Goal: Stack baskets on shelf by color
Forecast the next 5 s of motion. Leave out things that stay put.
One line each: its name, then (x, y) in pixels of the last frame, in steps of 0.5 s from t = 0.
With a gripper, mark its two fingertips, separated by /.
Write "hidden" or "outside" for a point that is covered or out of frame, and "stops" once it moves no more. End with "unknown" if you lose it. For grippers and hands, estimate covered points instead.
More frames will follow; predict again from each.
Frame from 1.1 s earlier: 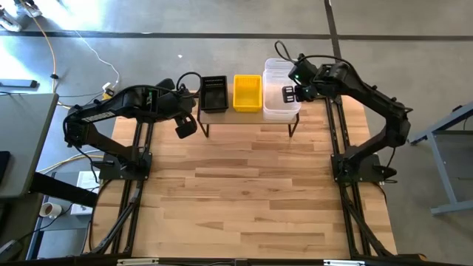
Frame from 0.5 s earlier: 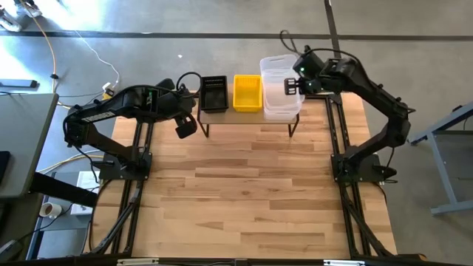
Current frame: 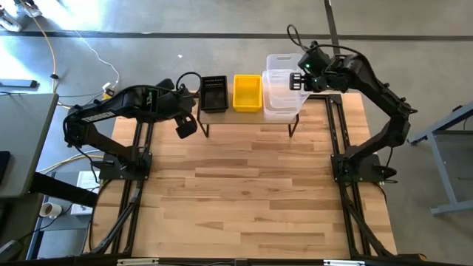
clear plastic basket: (287, 81) (284, 85) (282, 88) (280, 89) (280, 90) stops
robot's left gripper: (188, 106)/(189, 107) (189, 106)/(190, 107) (190, 105)/(190, 106) (191, 105)/(192, 106) (191, 105)/(192, 106) (191, 105)/(192, 106) (188, 112)/(188, 113) (179, 132)/(179, 133) (179, 148)/(179, 149) (182, 162)/(182, 163) (185, 167)/(185, 168)
robot's right gripper: (305, 85)/(305, 85) (299, 88)/(299, 88) (300, 86)/(300, 86) (299, 85)/(299, 85) (296, 91)/(296, 91) (297, 89)/(302, 89) (298, 93)/(303, 92) (289, 99)/(294, 97) (274, 103)/(278, 100) (279, 104)/(283, 101) (318, 93)/(322, 90)

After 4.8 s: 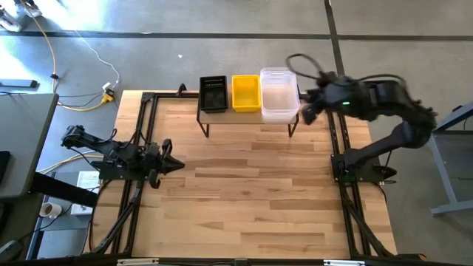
robot's right gripper: (298, 97)/(302, 94) (322, 109)/(324, 106) (314, 137)/(314, 132) (306, 153)/(306, 148) (298, 158)/(297, 154) stops

